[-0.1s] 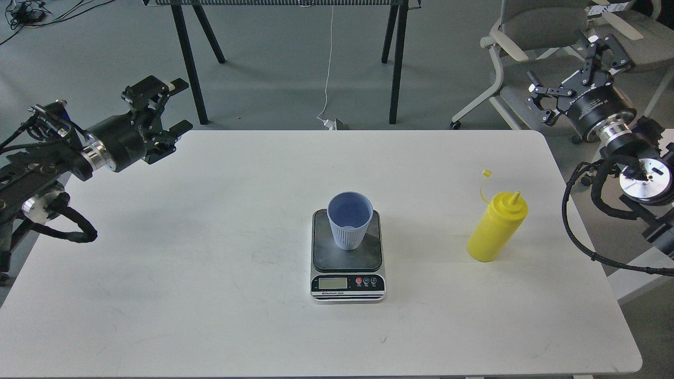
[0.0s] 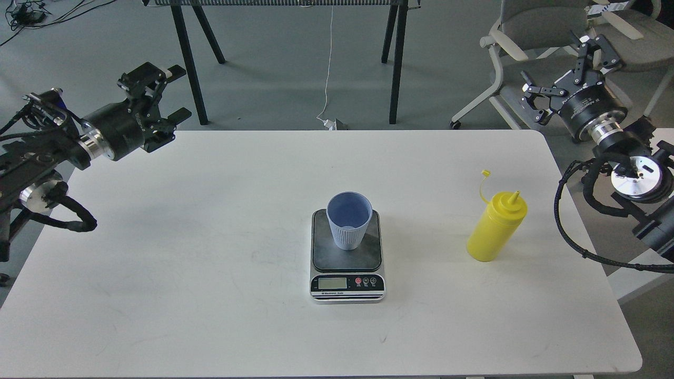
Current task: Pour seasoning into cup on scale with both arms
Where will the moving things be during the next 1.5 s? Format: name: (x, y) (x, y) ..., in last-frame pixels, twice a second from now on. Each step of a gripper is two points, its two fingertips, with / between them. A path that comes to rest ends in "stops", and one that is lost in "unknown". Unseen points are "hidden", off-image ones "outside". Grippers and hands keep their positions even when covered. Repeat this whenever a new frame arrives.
robot's left gripper: (183, 70)/(189, 109) (182, 0)/(194, 47) (194, 12)/(205, 56) (170, 53)/(187, 95)
robot's right gripper: (570, 33)/(526, 70) (541, 39)/(507, 81) (547, 46)/(514, 87) (554, 51)/(521, 93)

